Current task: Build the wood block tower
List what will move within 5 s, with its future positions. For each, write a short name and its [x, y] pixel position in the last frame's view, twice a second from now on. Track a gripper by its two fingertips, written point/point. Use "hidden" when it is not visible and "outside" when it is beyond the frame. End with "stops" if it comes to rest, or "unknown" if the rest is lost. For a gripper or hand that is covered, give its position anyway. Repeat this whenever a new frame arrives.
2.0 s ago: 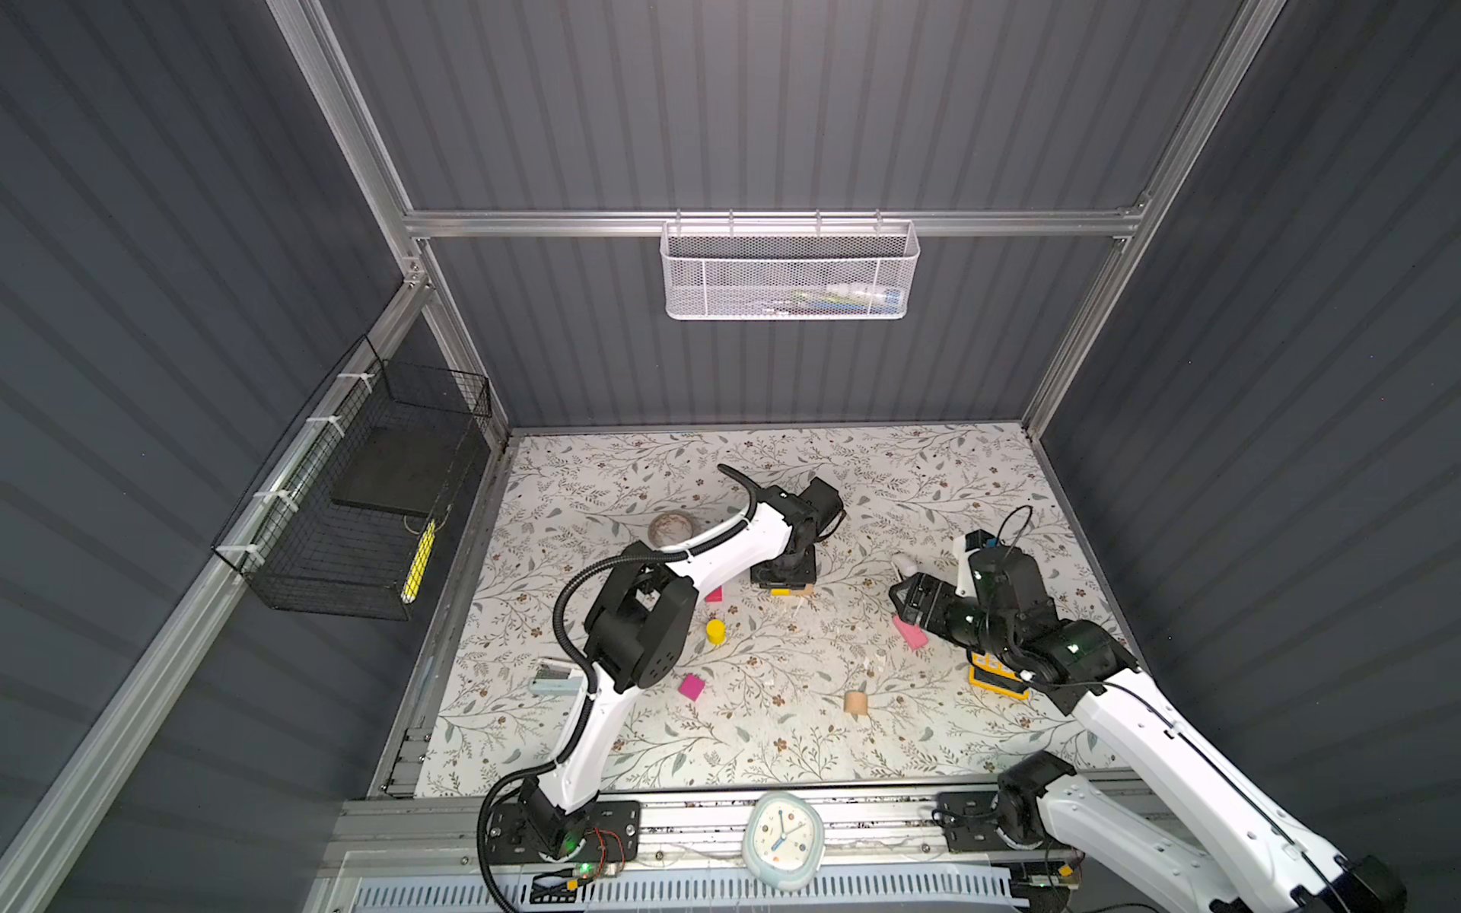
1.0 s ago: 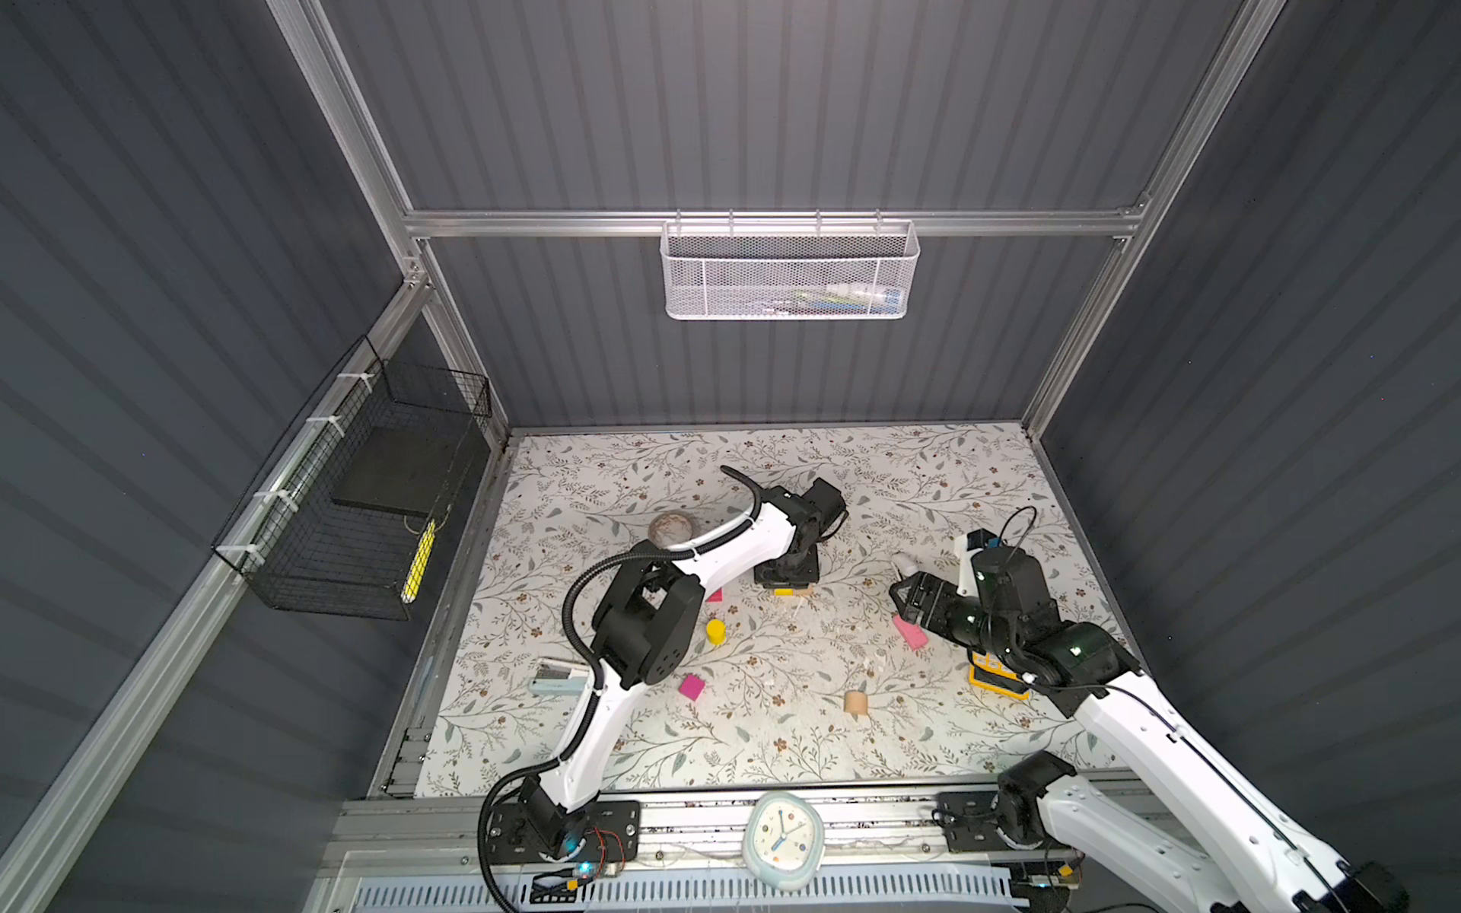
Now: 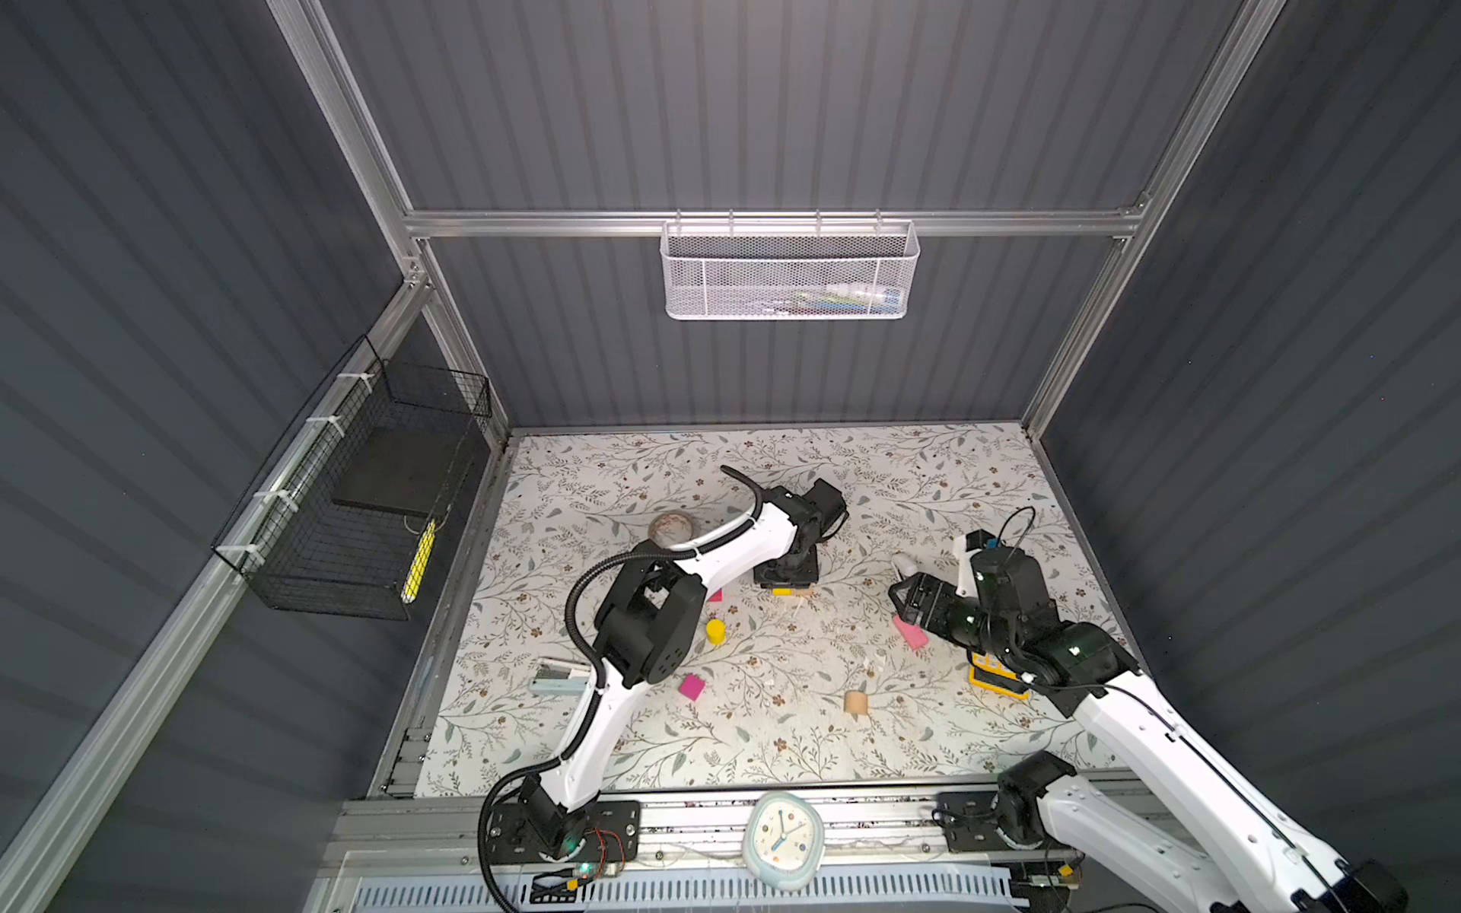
pink rectangular block: [911, 632] [911, 632] [911, 632] [911, 632] [911, 632] [908, 633] [904, 634] [899, 635] [897, 634] [893, 628] [860, 593]
robot's left gripper: [773, 584]/[792, 584] [765, 583]/[798, 583] [760, 565]/[802, 567] [734, 550]/[781, 555] [715, 554]/[765, 561] stops
robot's right gripper: [891, 589]/[932, 606] [890, 589]/[931, 606] [887, 591]/[936, 608] [882, 605]/[935, 614] [880, 619]/[932, 626] [873, 620]/[922, 629] [869, 626]/[909, 633] [879, 629]/[908, 634] [888, 629]/[904, 631] [886, 622]/[901, 624] [856, 587]/[870, 588]

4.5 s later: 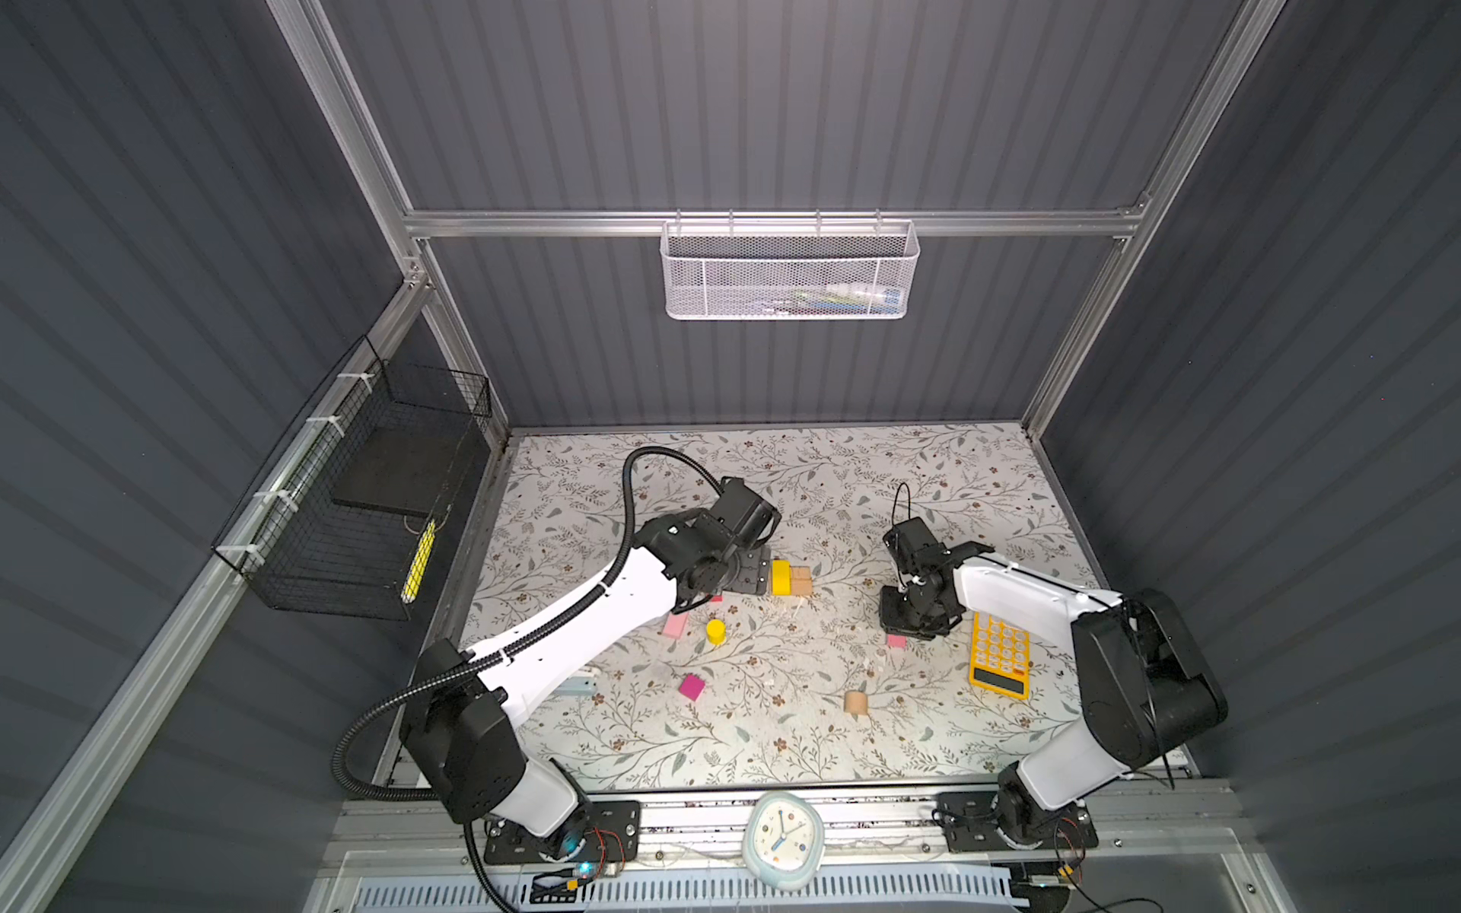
pink rectangular block: [895, 630] [862, 596] [832, 580] [806, 577] [801, 580] [799, 580] [799, 580] [799, 580] [799, 580] [799, 580] hidden
robot's left gripper: [709, 561]/[758, 568] [710, 561]/[758, 568] [711, 568]/[760, 575] [713, 574]/[761, 580] [713, 576]/[761, 582] [714, 576]/[762, 581] [714, 572]/[762, 577] [719, 543]/[769, 549] [746, 557]/[792, 564] stops
robot's right gripper: [887, 624]/[902, 626] [859, 589]/[874, 590] [812, 569]/[825, 568] [796, 570]/[811, 569] [790, 572]/[806, 572] [790, 572]/[807, 572] [789, 570]/[811, 570] [796, 536]/[825, 538] [802, 559]/[817, 561] [803, 585]/[811, 586] [802, 603]/[803, 603]

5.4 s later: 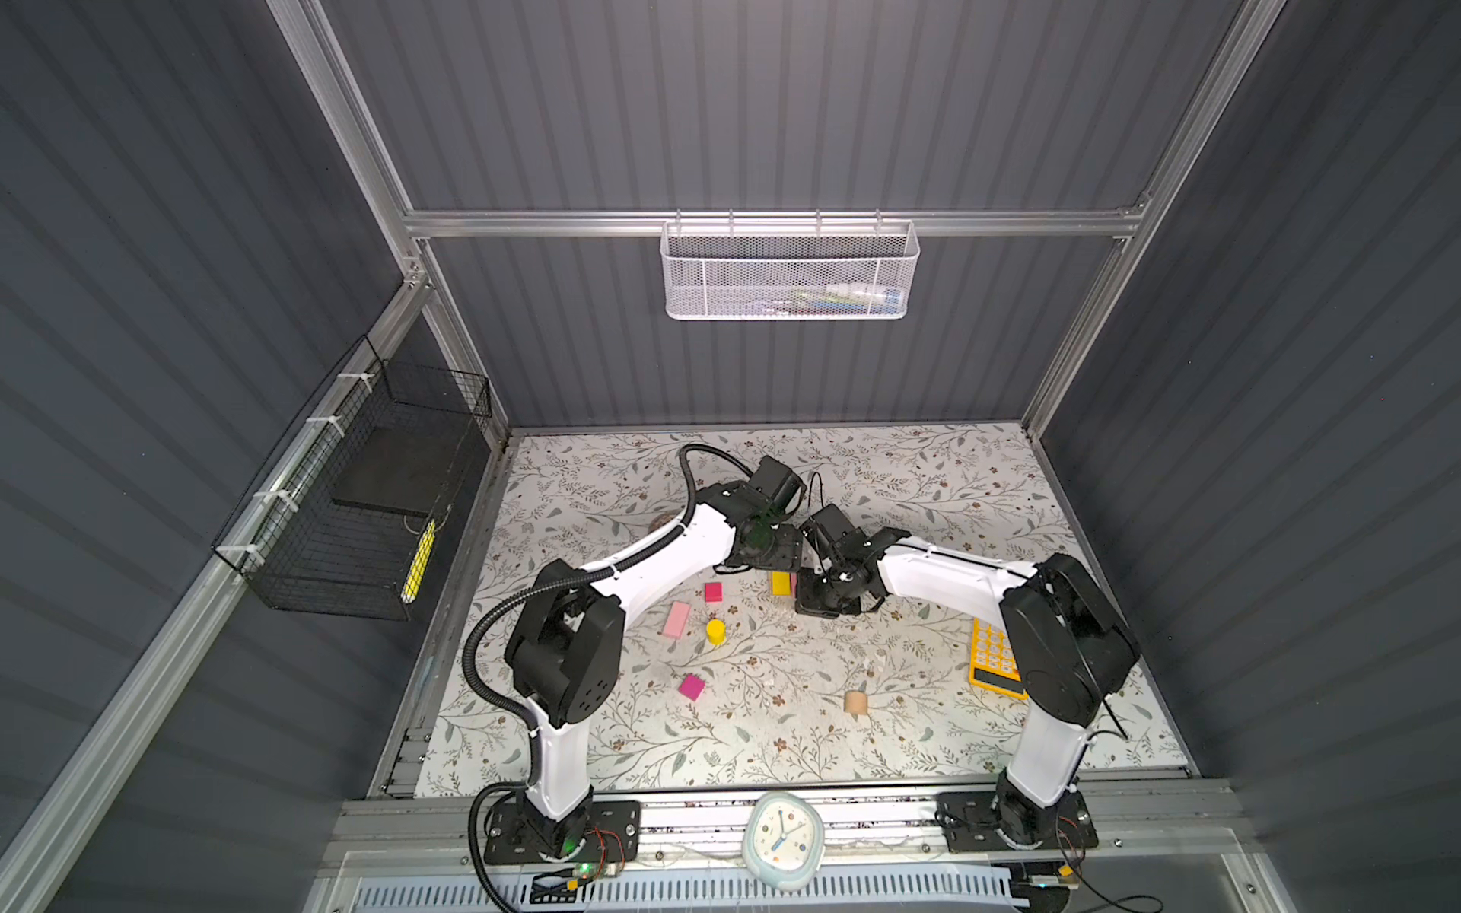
robot's left gripper: [753, 556]/[795, 559] [750, 560]/[791, 563] [748, 561]/[789, 563] [746, 562]/[787, 565] [746, 563]/[785, 565] [752, 561]/[783, 561] [759, 560]/[783, 559] [765, 567]/[784, 566] [767, 572]/[785, 571] stops
robot's right gripper: [803, 605]/[803, 605] [803, 605]/[803, 605] [800, 599]/[800, 599] [798, 592]/[798, 592] [800, 596]/[800, 596] [805, 592]/[820, 594] [800, 568]/[821, 572] [798, 565]/[815, 569] stops

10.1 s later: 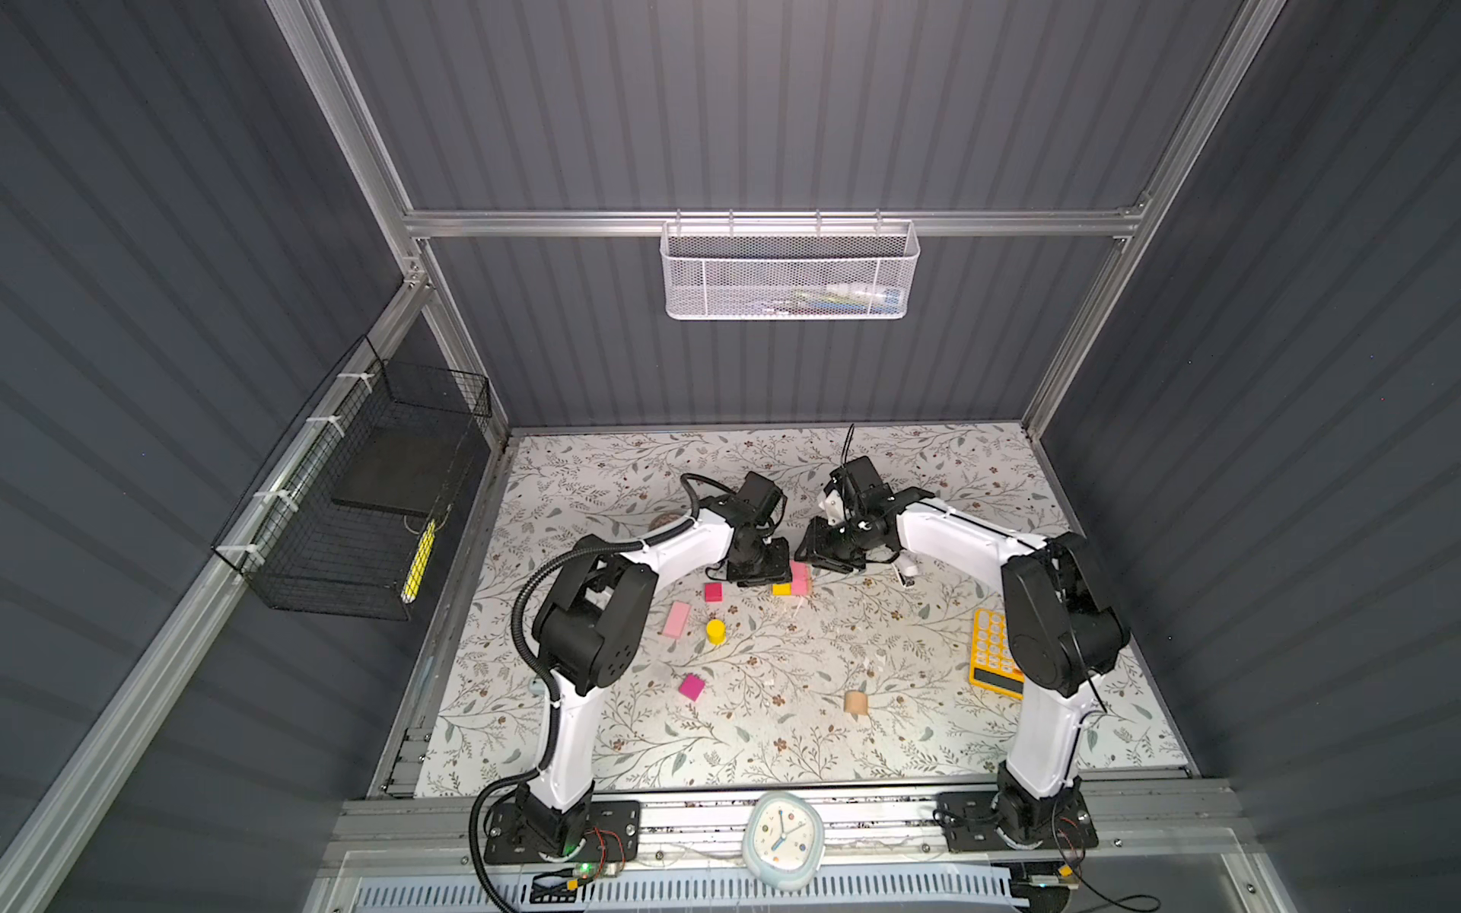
robot's left gripper: [768, 581]/[792, 579] [765, 557]/[791, 555] [764, 571]/[791, 568] [768, 586]/[789, 583] [772, 586]/[791, 583] [774, 586]/[791, 583] [771, 585]/[794, 582] [762, 560]/[789, 556] [708, 563]/[745, 564] [669, 623]/[714, 628] [665, 667]/[711, 679]
robot's right gripper: [796, 555]/[812, 559] [814, 552]/[833, 558] [829, 557]/[848, 564] [836, 557]/[856, 565] [838, 558]/[857, 565] [838, 558]/[858, 565] [838, 558]/[857, 565] [841, 556]/[860, 564] [843, 572]/[866, 583] [837, 586]/[863, 597] [835, 589]/[861, 600]

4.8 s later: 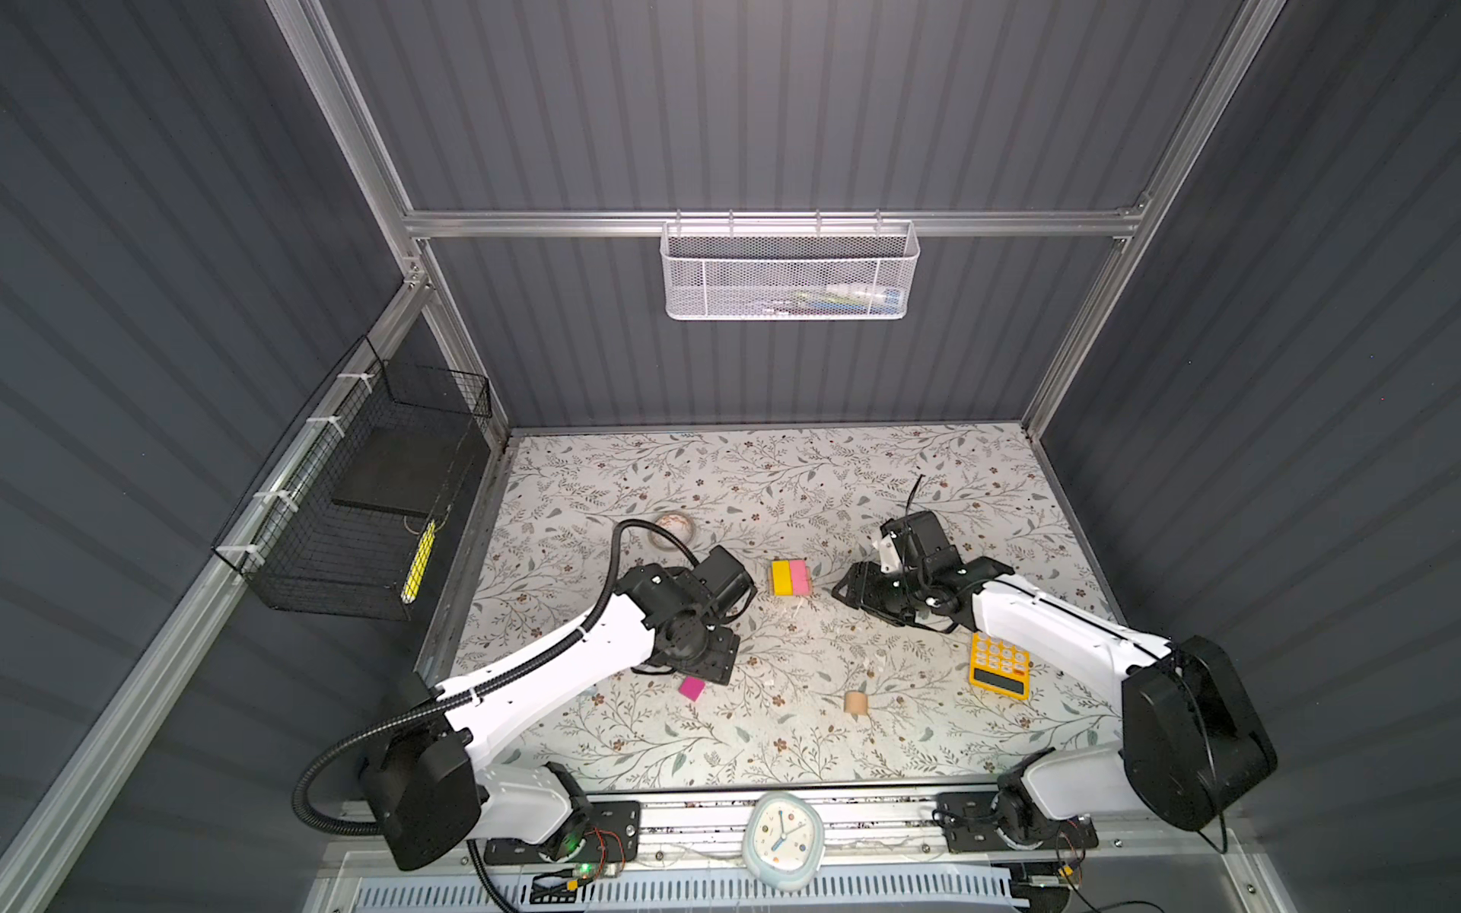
robot's left gripper: [677, 655]/[722, 667] [668, 679]/[711, 691] [678, 684]/[712, 691] [678, 689]/[708, 694] [675, 691]/[705, 696] [684, 691]/[701, 693] [687, 662]/[704, 664] [708, 598]/[726, 598] [763, 568]/[780, 568] [779, 570]/[795, 569] [779, 571]/[794, 570]
robot's right gripper: [834, 590]/[860, 600] [836, 588]/[863, 599] [840, 587]/[866, 598] [839, 589]/[866, 600] [837, 592]/[863, 602] [836, 592]/[863, 603] [837, 590]/[864, 600] [837, 591]/[865, 601] [850, 575]/[878, 587] [861, 582]/[890, 594] [869, 589]/[898, 601]

